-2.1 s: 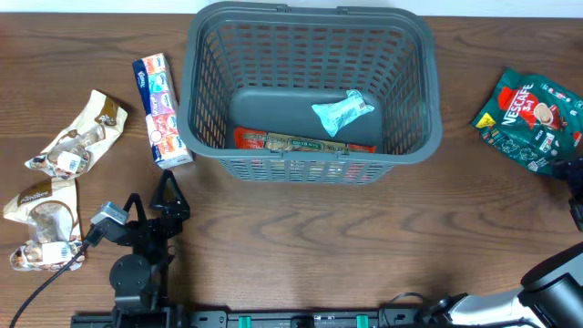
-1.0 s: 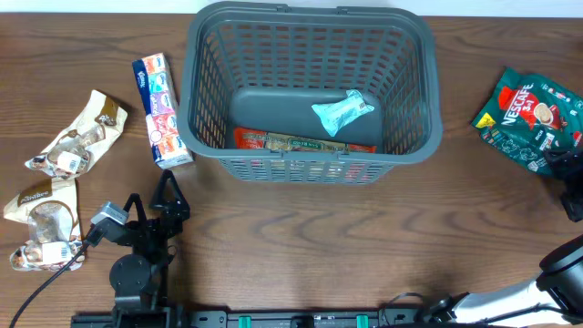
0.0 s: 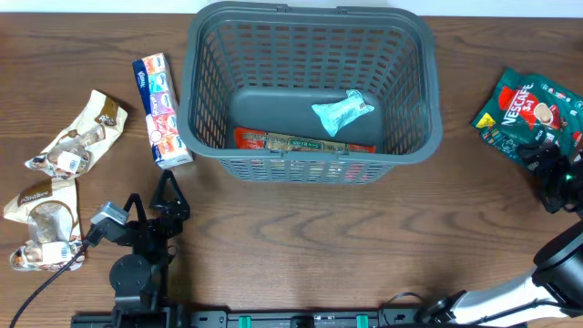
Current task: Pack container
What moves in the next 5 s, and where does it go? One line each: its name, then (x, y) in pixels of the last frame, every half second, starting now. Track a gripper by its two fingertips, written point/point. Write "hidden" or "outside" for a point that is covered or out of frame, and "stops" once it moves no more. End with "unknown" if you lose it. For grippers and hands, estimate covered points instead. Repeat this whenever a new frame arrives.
robot's right gripper: (524, 152)/(540, 186) (536, 162)/(550, 198) (528, 159)/(542, 195) (519, 153)/(534, 189) (521, 151)/(536, 185) (521, 148)/(531, 172) (501, 143)/(510, 165) (503, 140)/(512, 174) (539, 154)/(555, 195) outside (566, 189)/(578, 231)

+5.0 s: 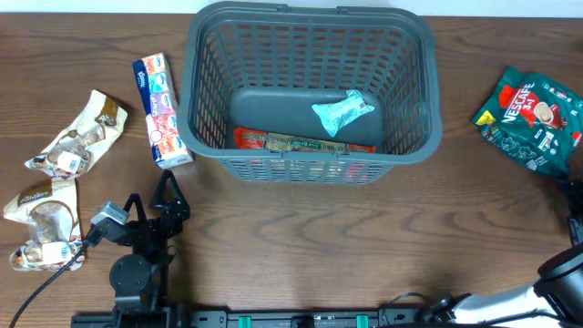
green Nescafe coffee bag: (532, 118) (532, 118) (532, 118) (532, 118) (532, 118) (532, 118) (532, 118) (532, 118) (531, 117) (532, 112) (521, 110)
robot's right gripper: (566, 189)/(578, 231) (567, 165)/(579, 203) (572, 164)/(581, 201) (559, 158)/(566, 191) (540, 147)/(549, 175) (544, 148)/(552, 177) (565, 145)/(567, 180) (567, 140)/(569, 174) (550, 127)/(553, 158) (539, 145)/(539, 146) (533, 144)/(533, 144)

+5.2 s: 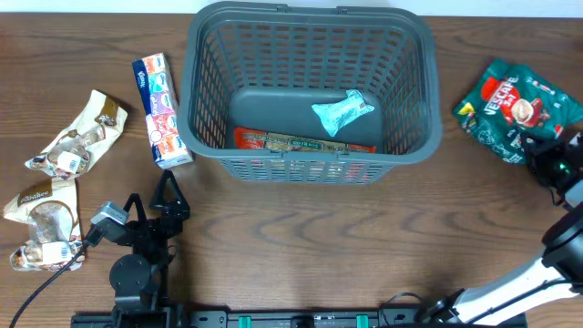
green Nescafe coffee bag: (516, 109) (536, 91) (529, 64) (572, 26) (496, 13) (407, 42) (392, 62) (380, 81) (374, 95) (370, 105) (368, 107)
robot's right gripper: (527, 138)/(527, 139) (555, 105)/(556, 106) (552, 81)/(553, 82) outside (527, 16)/(528, 16) (438, 42)/(440, 42) (423, 65)/(424, 65) (396, 82)/(397, 82) (398, 80)/(399, 80) (374, 77)/(425, 73) (416, 51)/(472, 54)

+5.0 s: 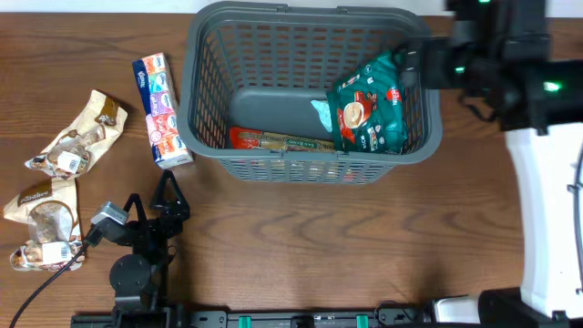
robot's left gripper: (136, 194)/(165, 176) (136, 194)/(165, 176) (136, 194)/(165, 176) (139, 198)/(170, 180) (60, 219)/(114, 184) (78, 162)/(130, 133) (95, 156)/(145, 132) (46, 199)/(86, 160) (28, 197)/(79, 172) (49, 170)/(99, 169) (57, 152)/(100, 167)
robot's right gripper: (406, 53)/(461, 54) (522, 63)/outside (518, 75)/outside stops

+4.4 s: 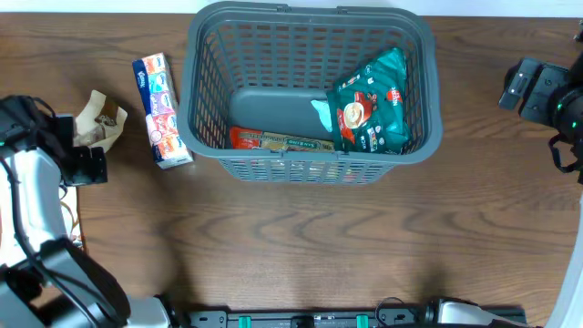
robot's left gripper: (47, 174)/(98, 170) (55, 153)/(99, 167) (57, 144)/(99, 160) (76, 143)/(77, 143) (76, 145)/(77, 145) (75, 147)/(76, 147) (61, 137)/(61, 137) (46, 138)/(76, 137) (56, 159)/(101, 157) (53, 149)/(98, 147) (59, 145)/(97, 142)

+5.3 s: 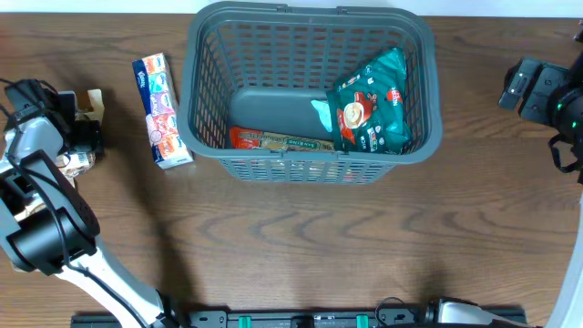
beige and brown snack pouch: (75, 131) (78, 132) (77, 139) (60, 128) (53, 85) (96, 49) (189, 37) (256, 63) (270, 82) (276, 108) (286, 120)
robot's left gripper: (57, 146)/(99, 143) (85, 143)/(88, 143) (82, 147)/(85, 147) (58, 135)/(61, 135) (51, 86)/(55, 85) (77, 15)/(82, 15) (207, 15)/(210, 17) (271, 72)/(273, 75) (274, 90)/(276, 93) (272, 103)/(279, 112) (260, 90)/(284, 119)

